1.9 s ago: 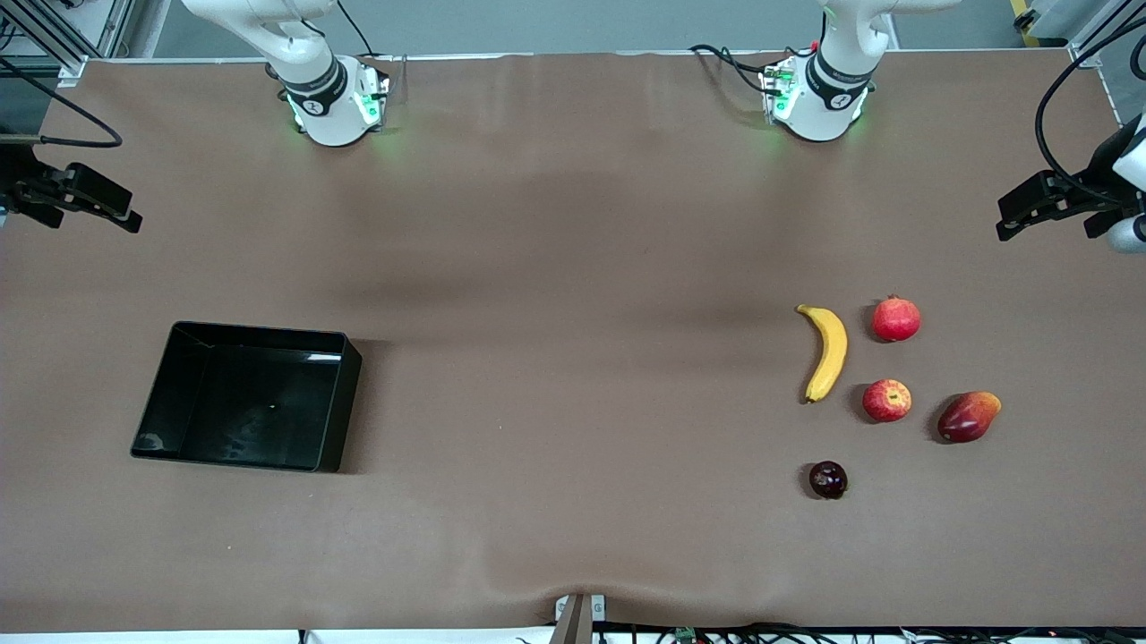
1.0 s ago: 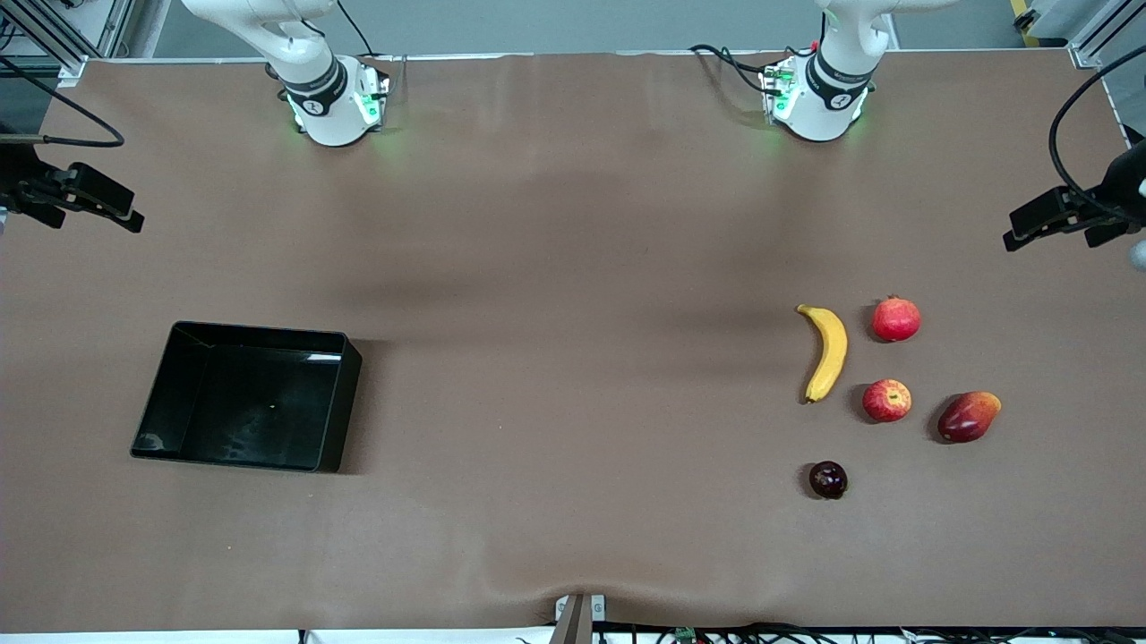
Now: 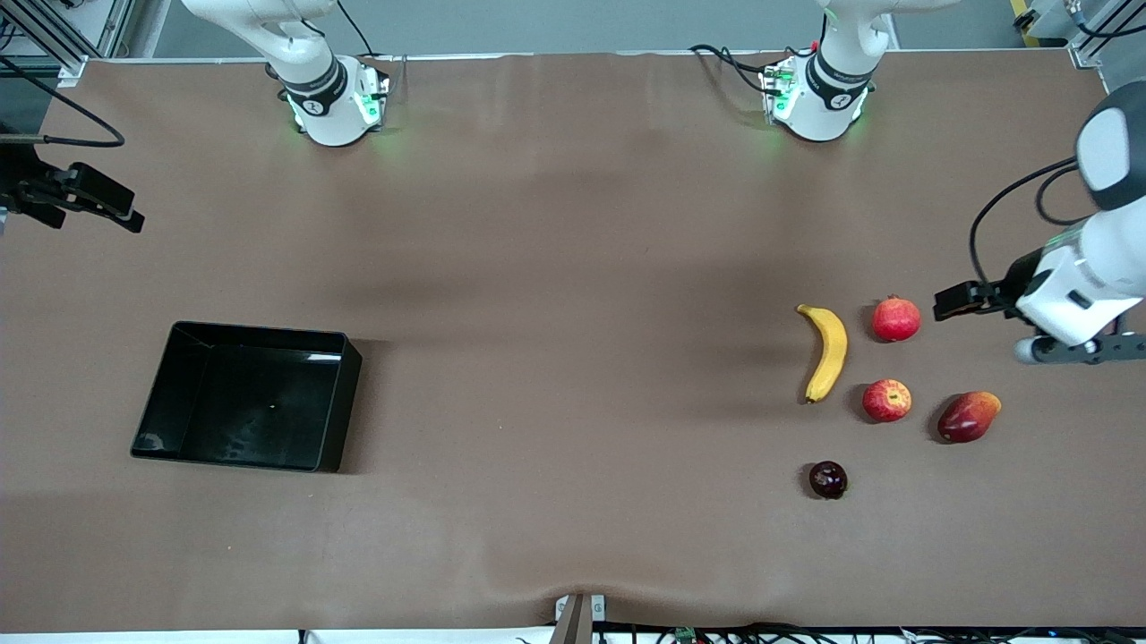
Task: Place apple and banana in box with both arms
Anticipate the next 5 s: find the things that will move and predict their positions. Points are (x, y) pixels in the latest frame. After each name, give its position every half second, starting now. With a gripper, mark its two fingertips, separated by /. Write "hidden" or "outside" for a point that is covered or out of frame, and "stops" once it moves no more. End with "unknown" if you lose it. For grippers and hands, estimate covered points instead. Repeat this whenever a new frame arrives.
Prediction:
black box: (247, 395) (247, 395) (247, 395) (247, 395) (247, 395) (247, 395) (247, 395) (247, 397) (267, 401) (391, 396) (516, 378)
red-yellow apple: (886, 401) (886, 401) (886, 401) (886, 401) (886, 401) (886, 398) (886, 395) (886, 390) (885, 384) (889, 382) (901, 377)
robot's left gripper: (938, 315)/(1002, 312) (891, 342)/(948, 340) (886, 365)/(943, 367) (886, 382)/(940, 388) (881, 392)/(933, 398) (874, 399)/(926, 404) (871, 402)/(921, 406) (862, 401)/(908, 405) (858, 390)/(902, 393) (865, 378)/(902, 382) (880, 379)/(920, 387)
robot's right gripper: (65, 222)/(138, 225) (80, 229)/(152, 232) (131, 287)/(196, 289) (89, 347)/(150, 352) (102, 369)/(157, 374) (120, 382)/(170, 386) (150, 390)/(193, 393) (175, 391)/(181, 392) (178, 399)/(179, 399) (311, 407)/(313, 407) (438, 379)/(439, 379)

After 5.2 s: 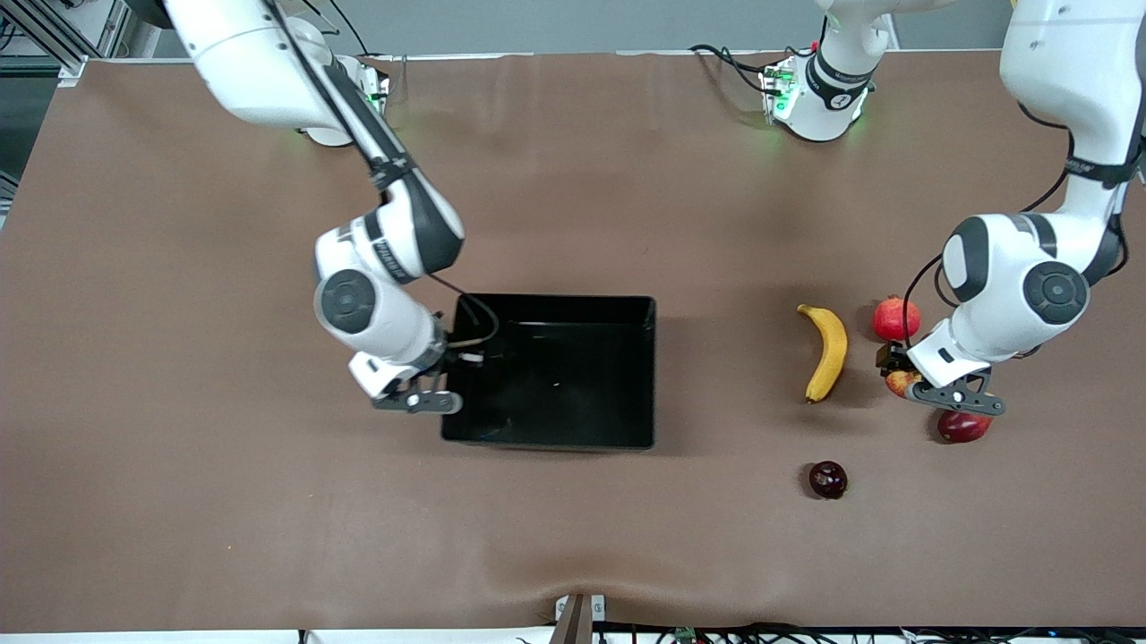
black box: (550, 370) (589, 356) stops
red-yellow apple: (906, 376) (886, 361) (804, 353) (721, 356) (674, 362) (649, 365) (634, 368) (628, 367) stops
robot's left gripper: (885, 372)/(926, 381) (862, 353)/(905, 361) (778, 347)/(821, 347) (689, 353)/(730, 345) (636, 363)/(675, 352) (611, 364)/(648, 354) (605, 370)/(640, 362) (597, 371)/(639, 363) (589, 377)/(635, 368) (603, 371)/(655, 359) (722, 366)/(783, 358)
robot's right gripper: (464, 371)/(466, 371) (504, 360)/(505, 360) (507, 356)/(528, 357) (470, 380)/(520, 385) (371, 385)/(424, 390) (211, 348)/(268, 352) (89, 250)/(157, 254) (62, 221)/(132, 226) (57, 221)/(127, 225) stops

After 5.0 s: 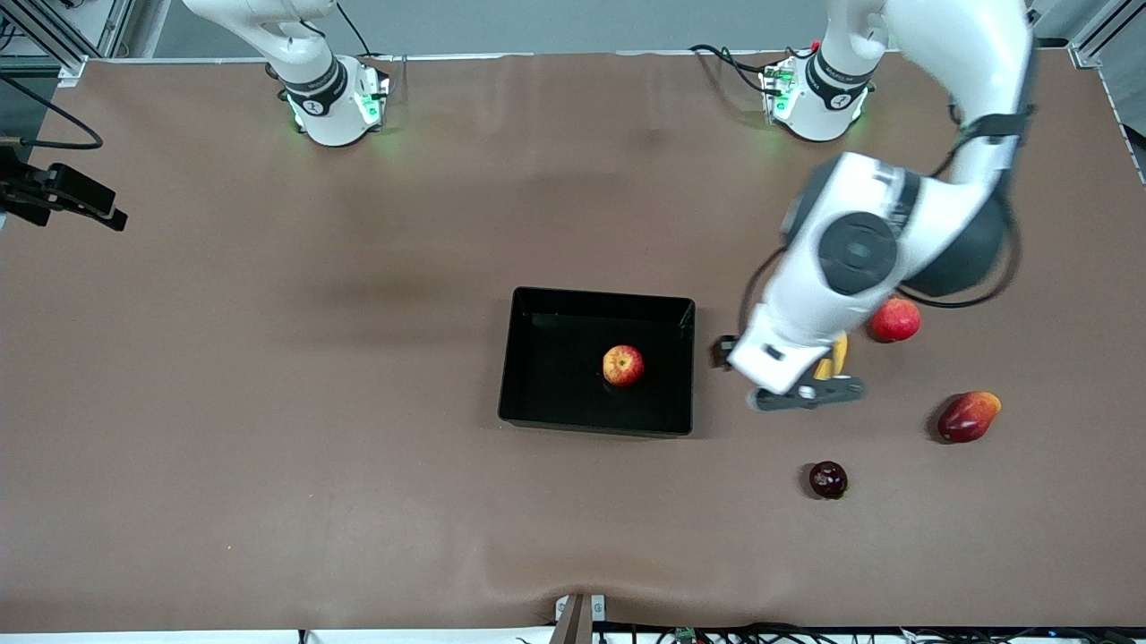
yellow banana: (827, 351) (827, 351) (827, 351) (827, 351) (829, 351) (831, 352) (820, 335) (753, 338) (665, 363) (608, 371) (578, 362)
robot's left gripper: (727, 365)/(788, 357) (798, 350)/(857, 354) (824, 334)/(871, 341) (806, 345)/(850, 354) (825, 350)/(854, 357) (827, 352)/(847, 356) (818, 335)/(840, 342) (756, 337)/(781, 339) (665, 362)/(688, 359) (608, 369)/(629, 364) (574, 360)/(594, 354)

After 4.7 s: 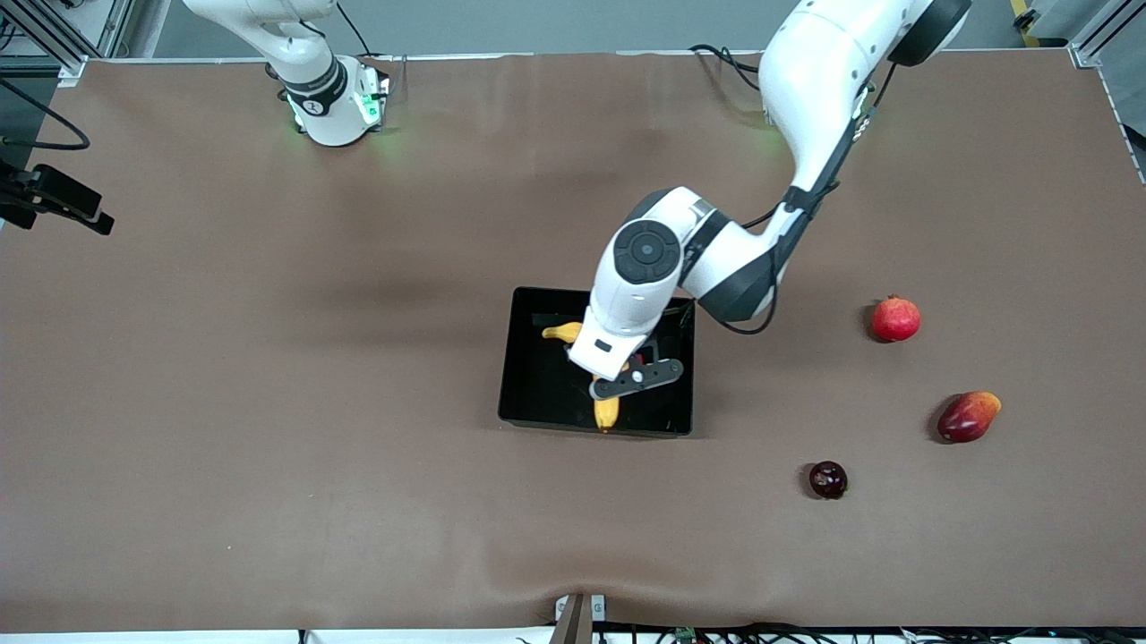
yellow banana: (593, 368) (571, 360) (566, 361) stops
robot's left gripper: (593, 366)/(613, 361) (568, 354)/(587, 348) (559, 355)/(578, 350) (557, 354)/(575, 349) (548, 359)/(582, 350) (563, 371)/(612, 355) (664, 336)/(724, 318) (791, 300)/(858, 276) (895, 288)/(965, 256) (987, 261)/(1064, 231) (998, 243)/(1073, 220)

